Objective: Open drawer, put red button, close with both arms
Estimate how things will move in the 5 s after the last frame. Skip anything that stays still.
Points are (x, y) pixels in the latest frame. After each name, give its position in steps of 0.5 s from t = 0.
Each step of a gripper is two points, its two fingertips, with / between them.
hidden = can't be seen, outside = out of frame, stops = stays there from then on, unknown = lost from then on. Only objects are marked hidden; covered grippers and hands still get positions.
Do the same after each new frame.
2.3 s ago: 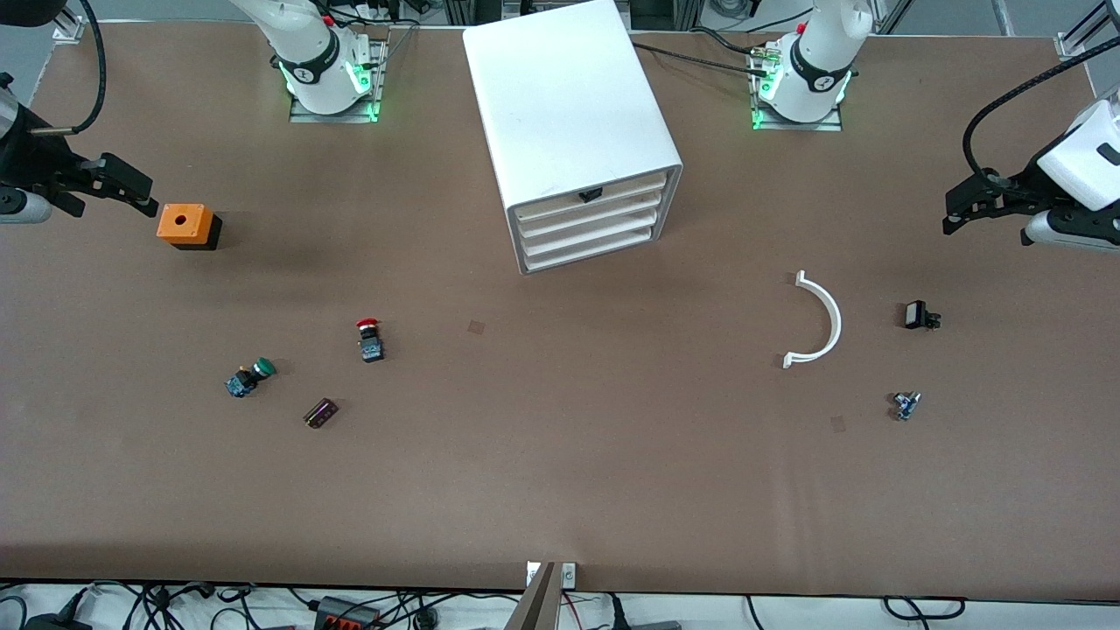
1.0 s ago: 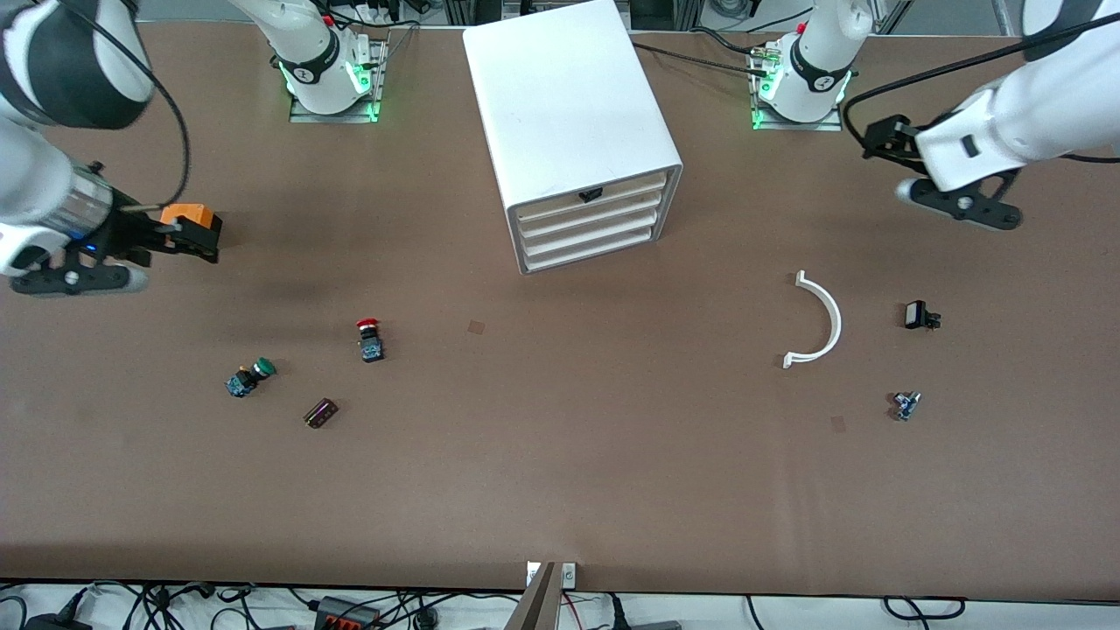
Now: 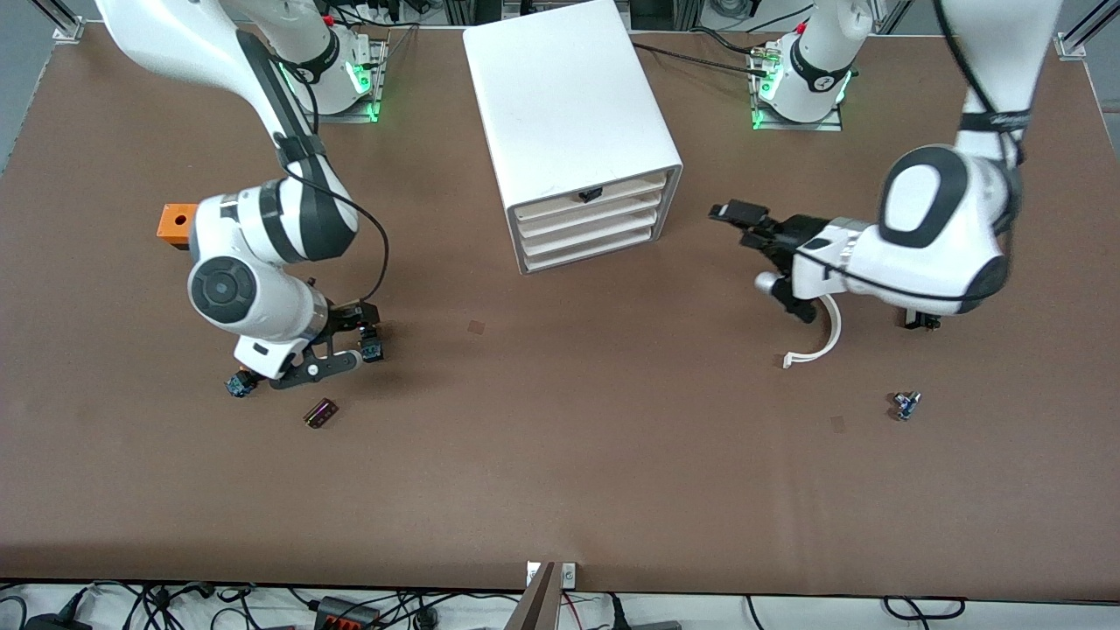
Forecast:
white cabinet drawer: (591, 200) (591, 200) (592, 200) (594, 211) (596, 222) (601, 240) stops
robot's left gripper: (712, 213)/(740, 238) (657, 226)/(671, 252) (635, 209)/(639, 227) (622, 201)/(623, 208) (628, 218)/(628, 222) (645, 270)/(646, 275) (664, 270)/(670, 289) (712, 276)/(745, 296) (778, 296)/(832, 317) (862, 301)/(927, 318) (869, 304)/(940, 319)
robot's right gripper: (316, 338)/(366, 325) (341, 345)/(387, 332) (346, 342)/(390, 328) (348, 342)/(379, 331) (350, 341)/(376, 332) (354, 346)/(373, 339) (342, 372)/(364, 364) (438, 351)/(460, 339) (523, 297)/(545, 287) (561, 271)/(582, 262) (582, 261)/(602, 252)

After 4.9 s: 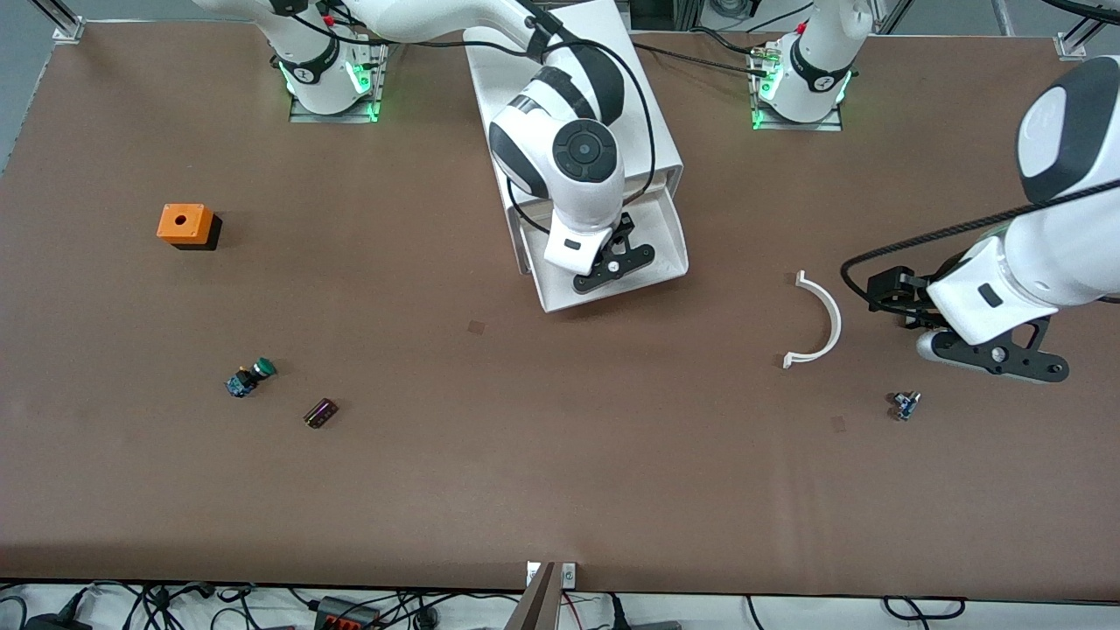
red push button: hidden hidden hidden hidden hidden (595, 255) (590, 233) (586, 220) hidden hidden hidden
white cabinet drawer: (604, 247) (604, 247) (604, 247) (604, 247) (604, 247) (603, 243) (598, 228) (594, 216) (593, 209) (592, 202) (591, 200)
robot's left gripper: (873, 304)/(942, 319) (861, 304)/(932, 317) (861, 305)/(933, 316) (793, 332)/(856, 331) (671, 338)/(725, 332) (613, 305)/(662, 300) (598, 281)/(645, 273) (590, 242)/(636, 234) (590, 232)/(636, 224) (653, 269)/(704, 260) (821, 287)/(879, 291)
robot's right gripper: (581, 262)/(601, 254) (581, 262)/(603, 253) (562, 276)/(615, 261) (424, 339)/(487, 340) (284, 348)/(348, 354) (219, 333)/(287, 332) (177, 329)/(246, 331) (68, 291)/(135, 297) (65, 254)/(135, 258) (84, 232)/(151, 234) (85, 228)/(152, 230)

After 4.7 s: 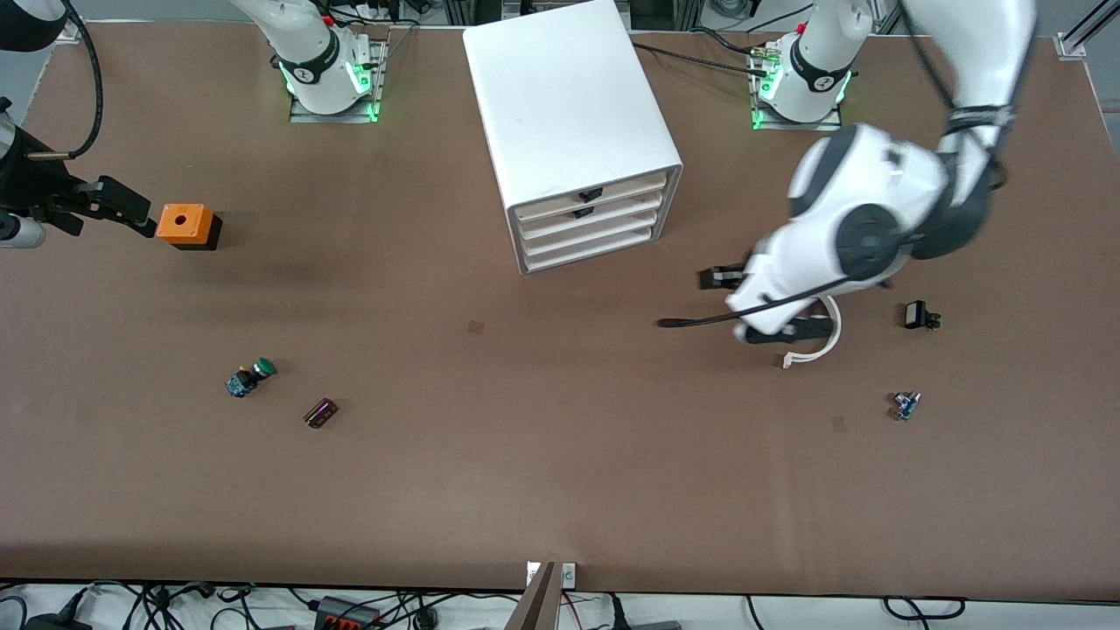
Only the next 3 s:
robot's left gripper: (713, 282)/(767, 278) (875, 281)/(940, 293) (932, 249)/(1009, 260) (926, 241)/(998, 247) (925, 238)/(996, 244) stops

